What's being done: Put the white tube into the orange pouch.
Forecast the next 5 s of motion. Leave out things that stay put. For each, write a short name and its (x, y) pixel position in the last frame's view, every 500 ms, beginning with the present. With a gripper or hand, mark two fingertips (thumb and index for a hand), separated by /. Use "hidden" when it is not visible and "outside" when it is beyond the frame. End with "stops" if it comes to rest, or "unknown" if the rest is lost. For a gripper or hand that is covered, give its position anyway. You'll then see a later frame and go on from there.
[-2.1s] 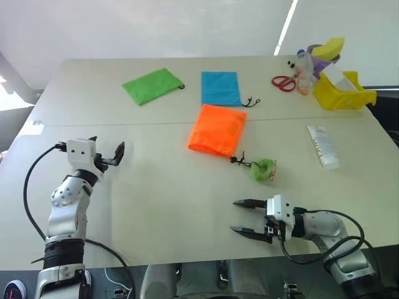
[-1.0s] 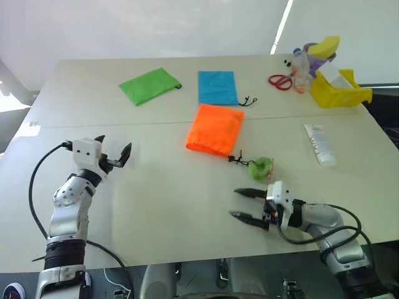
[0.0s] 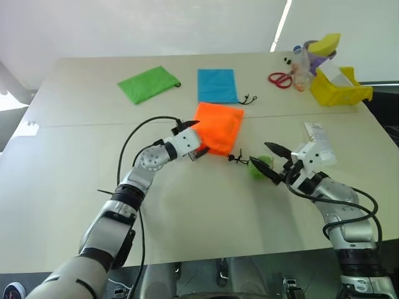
orange drawstring pouch: (216, 128) (209, 132) (202, 136) (191, 146) (185, 158) (186, 157) stops
white tube: (320, 144) (320, 143) (319, 143) (319, 143) (319, 142) (319, 142) (319, 142) (311, 145) (274, 159) (238, 174) (215, 186)
green fuzzy ring: (261, 168) (256, 166) (251, 164) (242, 164) (235, 167) stops
left gripper: (200, 121)/(209, 148) (195, 132)/(202, 150) (190, 145)/(193, 154) (184, 161)/(189, 166) (183, 173)/(189, 178) (189, 164)/(191, 170) stops
right gripper: (264, 143)/(249, 156) (263, 143)/(248, 158) (261, 145)/(247, 160) (260, 146)/(245, 161) (260, 145)/(246, 160) (274, 141)/(257, 154) (321, 135)/(295, 145) (320, 144)/(305, 159) (292, 163)/(278, 179) (263, 181)/(252, 198) (237, 188)/(228, 206)

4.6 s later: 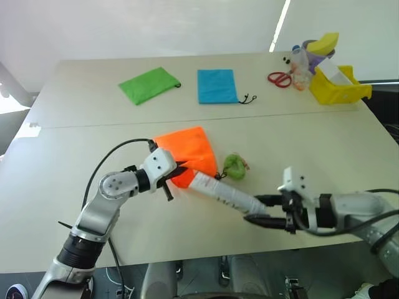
orange drawstring pouch: (186, 156) (185, 155) (185, 153) (184, 153) (183, 152) (182, 151) (179, 150) stops
white tube: (228, 195) (212, 184) (196, 173) (187, 166) (183, 163) (181, 161) hidden hidden (173, 161) stops
left gripper: (187, 161)/(188, 168) (187, 163)/(190, 168) (186, 164)/(191, 169) (186, 163)/(191, 168) (186, 162)/(192, 167) (187, 162)/(192, 166) (187, 162)/(193, 166) (187, 162)/(193, 166) (185, 166)/(193, 169) (180, 173)/(189, 176) (180, 172)/(189, 175)
right gripper: (252, 197)/(243, 217) (233, 186)/(224, 203) (213, 174)/(205, 188) (205, 171)/(197, 183) (200, 170)/(193, 180) (194, 167)/(188, 177) (190, 163)/(184, 175) (190, 163)/(179, 178) (200, 163)/(188, 186) (237, 150)/(222, 169) (244, 149)/(229, 165)

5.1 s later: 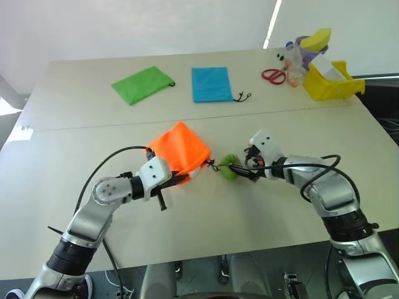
orange drawstring pouch: (178, 151) (180, 152) (184, 154) (187, 154) (187, 156) (187, 157) (187, 157) (188, 157) (187, 156) (184, 157) (179, 158)
green fuzzy ring: (230, 167) (254, 168) (262, 168) (257, 169) (255, 166) (254, 162) (253, 162) (252, 161) (253, 159) (258, 155) (265, 150)
left gripper: (180, 171)/(190, 174) (179, 173)/(188, 176) (186, 173)/(192, 185) (196, 145)/(202, 167) (215, 148)/(215, 169) (229, 157)/(223, 177) (231, 163)/(226, 174) (232, 166)/(228, 172) (228, 164)/(225, 169) (215, 167)/(212, 175) (198, 174)/(193, 187)
right gripper: (244, 150)/(228, 166) (258, 158)/(251, 166) (264, 159)/(260, 164) (258, 161)/(254, 165) (258, 158)/(254, 162) (257, 155)/(253, 159) (256, 155)/(252, 158) (256, 154)/(252, 158) (257, 152)/(253, 156) (262, 149)/(258, 153) (269, 145)/(265, 150)

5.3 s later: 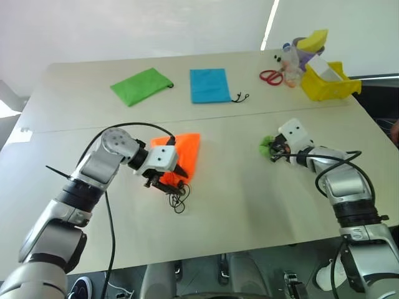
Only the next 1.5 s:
green fuzzy ring: (269, 147) (256, 156) (252, 156) (232, 158)
left gripper: (188, 178)/(182, 194) (196, 151)/(193, 180) (188, 137)/(190, 165) (175, 132)/(183, 157)
right gripper: (272, 143)/(269, 148) (255, 151)/(251, 155) (257, 150)/(252, 157) (264, 145)/(253, 163)
human hand: (397, 140)/(393, 138) (396, 138)/(391, 138) (397, 133)/(393, 133) (390, 115)/(382, 118)

